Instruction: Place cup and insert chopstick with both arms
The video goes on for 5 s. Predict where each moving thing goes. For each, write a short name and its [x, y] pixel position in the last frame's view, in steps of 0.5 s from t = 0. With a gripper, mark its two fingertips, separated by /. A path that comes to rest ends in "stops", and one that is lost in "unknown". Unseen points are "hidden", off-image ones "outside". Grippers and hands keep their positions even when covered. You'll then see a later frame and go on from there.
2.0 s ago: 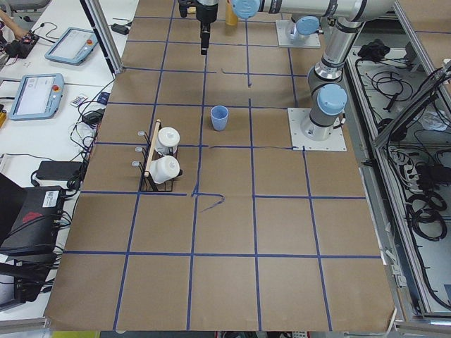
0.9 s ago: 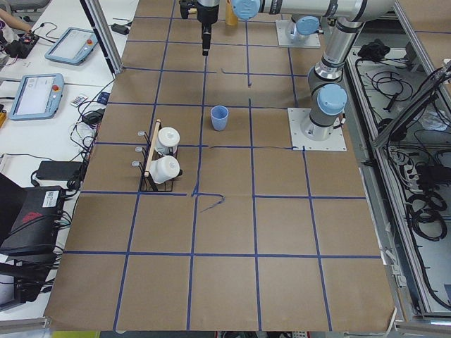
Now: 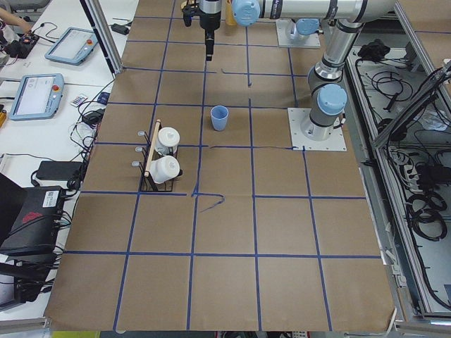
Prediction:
light blue cup: [219, 118] [219, 118] [219, 118] [219, 118] [219, 118] [219, 118] [219, 118] [219, 118] [219, 118] [217, 106] [215, 89]
robot's left gripper: [209, 62]/[209, 48] [210, 62]/[209, 49] [210, 62]/[209, 49] [210, 62]/[209, 49] [210, 62]/[209, 48] [211, 68]/[212, 54] [212, 106]/[212, 91] [214, 122]/[214, 107] [219, 127]/[218, 113] [220, 128]/[220, 122] [217, 117]/[217, 117]
robot's right gripper: outside outside outside outside outside outside outside outside [215, 0]/outside [214, 1]/outside [221, 1]/outside

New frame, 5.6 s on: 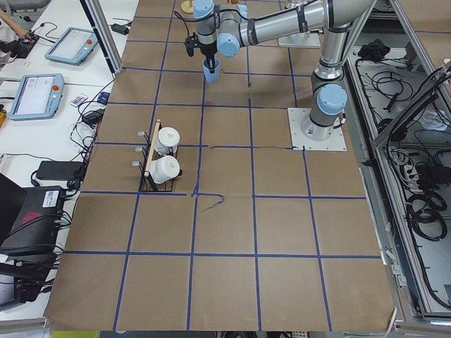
robot's left gripper: [213, 77]/[213, 76] [209, 65]/[209, 64] [209, 66]/[209, 65] [210, 66]/[210, 66] [209, 66]/[208, 62] [199, 60]/[197, 47] [199, 68]/[199, 55] [208, 64]/[208, 50] stops
robot's right gripper: [225, 2]/outside [227, 1]/outside outside outside outside outside outside outside outside [197, 0]/[198, 1] [200, 10]/[202, 10]

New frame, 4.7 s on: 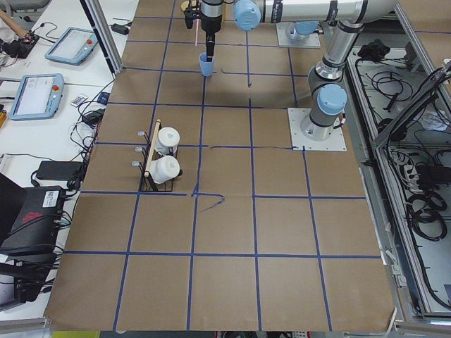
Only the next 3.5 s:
pink chopstick: [197, 27] [200, 34] [203, 40] [203, 45] [202, 48] [201, 51] stops
robot's right gripper: [198, 5]/[200, 5] [200, 12]/[202, 12] [202, 17]/[204, 17] [202, 17]/[205, 17] [196, 16]/[209, 15] [195, 15]/[212, 15] [196, 7]/[211, 6] outside

